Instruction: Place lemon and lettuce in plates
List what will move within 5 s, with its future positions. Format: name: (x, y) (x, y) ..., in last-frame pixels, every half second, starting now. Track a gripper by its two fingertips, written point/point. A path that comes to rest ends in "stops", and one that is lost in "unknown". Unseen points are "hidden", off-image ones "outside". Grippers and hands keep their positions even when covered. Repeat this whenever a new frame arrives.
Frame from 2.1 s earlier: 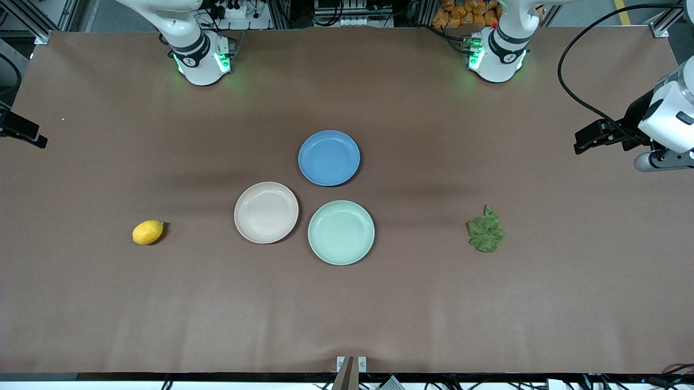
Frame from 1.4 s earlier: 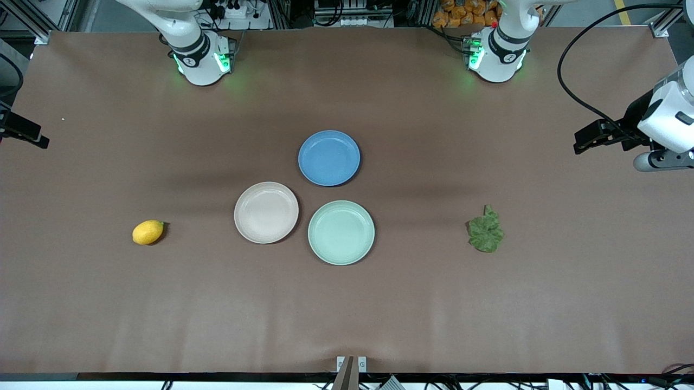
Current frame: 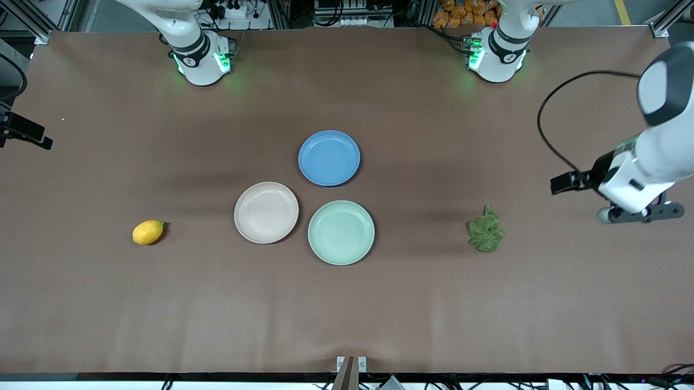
green lettuce leaf: (486, 231) (486, 231) (486, 231) (486, 231) (486, 231) (488, 232) (489, 233) (485, 237) (461, 237) (426, 234) (408, 229)
robot's left gripper: (554, 191)/(593, 187) (525, 223)/(559, 218) (495, 239)/(525, 234) (477, 246)/(504, 241) (475, 246)/(498, 242) (485, 245)/(489, 244) (489, 249)/(489, 249) (490, 253)/(491, 253) (466, 253)/(467, 252) (435, 248)/(435, 247) (401, 238)/(401, 238)
robot's right gripper: (7, 144)/(50, 145) (14, 145)/(57, 145) (21, 146)/(64, 146) (20, 147)/(63, 147) (46, 175)/(85, 174) (65, 203)/(102, 202) (83, 220)/(117, 219) (100, 238)/(128, 242) (107, 238)/(132, 248) (110, 229)/(131, 242) (116, 231)/(136, 246)

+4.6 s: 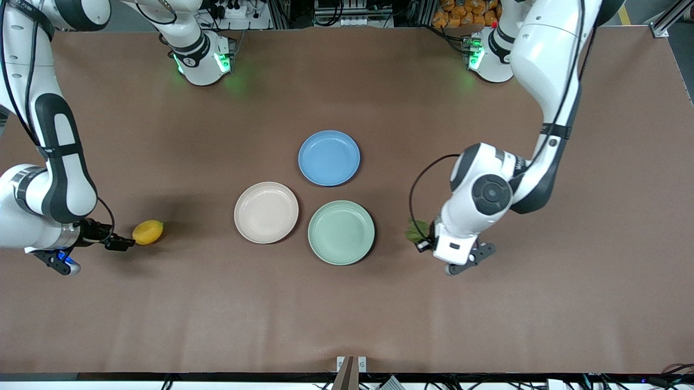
yellow lemon: (149, 232) (150, 232) (152, 233) (153, 234) (153, 236) (169, 235) (204, 232) (238, 232) (253, 232) (261, 230) (263, 230)
green lettuce leaf: (421, 233) (405, 228) (390, 224) (382, 221) (382, 221) (376, 219) (365, 216) (367, 218) (365, 221) (362, 224) (358, 231)
robot's left gripper: (429, 246)/(430, 246) (397, 237)/(398, 236) (392, 234)/(392, 234) (392, 234)/(392, 234) (392, 234)/(392, 234) (391, 234)/(391, 234) (375, 229)/(375, 229) (376, 231)/(376, 230) (372, 236)/(372, 236) (368, 238)/(369, 237) (364, 244)/(376, 237)
robot's right gripper: (111, 229)/(132, 242) (118, 232)/(138, 247) (135, 231)/(155, 246) (143, 226)/(164, 240) (149, 228)/(164, 238) (157, 227)/(173, 237) (199, 224)/(213, 237) (237, 224)/(247, 242) (256, 224)/(264, 242) (259, 218)/(270, 243) (250, 221)/(262, 245)

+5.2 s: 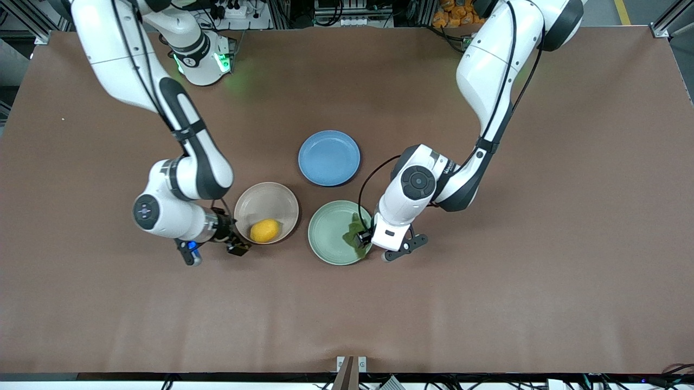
robot's left gripper: (362, 245)/(382, 236) (366, 241)/(393, 230) (391, 242)/(419, 233) (435, 245)/(465, 239) (469, 246)/(501, 243) (511, 239)/(546, 238) (528, 219)/(564, 218) (546, 199)/(585, 198) (557, 180)/(598, 178) (563, 165)/(605, 164) (577, 156)/(620, 154)
robot's right gripper: (235, 223)/(249, 245) (196, 229)/(213, 248) (165, 229)/(184, 243) (175, 227)/(195, 239) (172, 214)/(192, 226) (160, 193)/(181, 205) (154, 180)/(176, 192) (149, 175)/(172, 186) (122, 171)/(150, 178) (87, 160)/(118, 165) (56, 148)/(96, 151)

